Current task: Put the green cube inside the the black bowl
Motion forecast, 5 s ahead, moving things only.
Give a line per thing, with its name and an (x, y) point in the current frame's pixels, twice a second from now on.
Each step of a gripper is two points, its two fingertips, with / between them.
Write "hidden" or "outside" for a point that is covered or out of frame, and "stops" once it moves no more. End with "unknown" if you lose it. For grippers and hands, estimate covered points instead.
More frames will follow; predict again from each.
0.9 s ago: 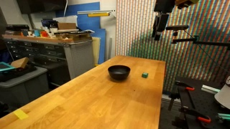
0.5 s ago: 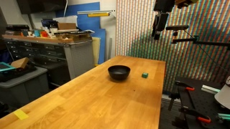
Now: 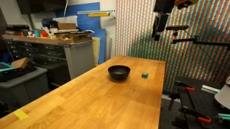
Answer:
green cube: (145, 75) (145, 75) (145, 75) (145, 75) (145, 75) (145, 75) (145, 75) (145, 75) (145, 75) (144, 75) (143, 71)
gripper: (153, 37)/(156, 40) (151, 41)/(151, 43) (146, 46)/(144, 49) (145, 55)/(142, 59) (144, 60)/(141, 65) (146, 63)/(143, 68) (148, 68)/(146, 73) (148, 71)/(146, 76) (147, 75)/(146, 78) (147, 75)/(146, 78) (145, 71)/(145, 73)

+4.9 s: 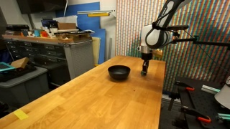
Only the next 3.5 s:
green cube: (144, 73) (141, 65) (135, 59) (129, 62) (124, 67) (120, 70) (119, 74) (119, 74)
gripper: (146, 73)/(145, 75) (144, 65)/(143, 68) (137, 59)/(137, 61) (130, 61)/(130, 63) (126, 66)/(126, 69) (122, 70)/(122, 73) (120, 67)/(120, 72) (119, 60)/(119, 65)

